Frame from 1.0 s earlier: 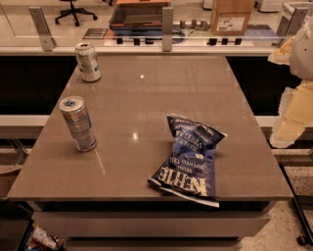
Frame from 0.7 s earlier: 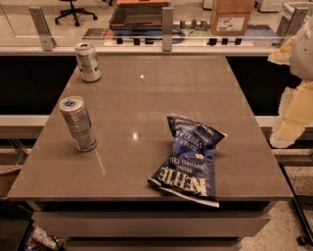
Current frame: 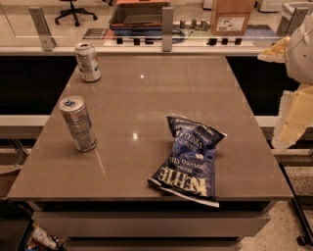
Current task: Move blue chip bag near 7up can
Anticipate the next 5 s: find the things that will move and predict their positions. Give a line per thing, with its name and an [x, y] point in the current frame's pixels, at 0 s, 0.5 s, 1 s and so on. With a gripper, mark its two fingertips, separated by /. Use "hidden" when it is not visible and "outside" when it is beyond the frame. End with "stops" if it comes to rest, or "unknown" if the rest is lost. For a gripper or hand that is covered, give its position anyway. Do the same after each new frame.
blue chip bag: [189, 160] [189, 160] [189, 160] [189, 160] [189, 160] [189, 160] [189, 160] [185, 160] [179, 153] [177, 147] [177, 144]
robot gripper with yellow fingers: [258, 57]/[275, 147] [234, 64]/[264, 152] [208, 77]/[249, 162] [193, 85]/[242, 168] [182, 88]/[233, 169] [168, 96]/[216, 172] [160, 106]/[207, 179] [157, 130]/[197, 183] [162, 144]/[182, 173] [162, 145]/[174, 163] [162, 142]/[173, 159]

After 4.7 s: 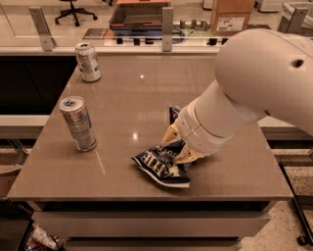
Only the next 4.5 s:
blue chip bag: [177, 147] [177, 142] [178, 128] [179, 107] [174, 79] [163, 53] [146, 51] [135, 57] [131, 62] [128, 63]
robot gripper with yellow fingers: [162, 145]/[174, 162] [162, 141]/[173, 158] [165, 128]/[175, 142] [168, 106]/[177, 118] [164, 78]/[174, 89] [154, 53]/[163, 64] [137, 51]/[146, 62] [126, 57]/[134, 67] [121, 62]/[130, 72] [120, 63]/[128, 73]

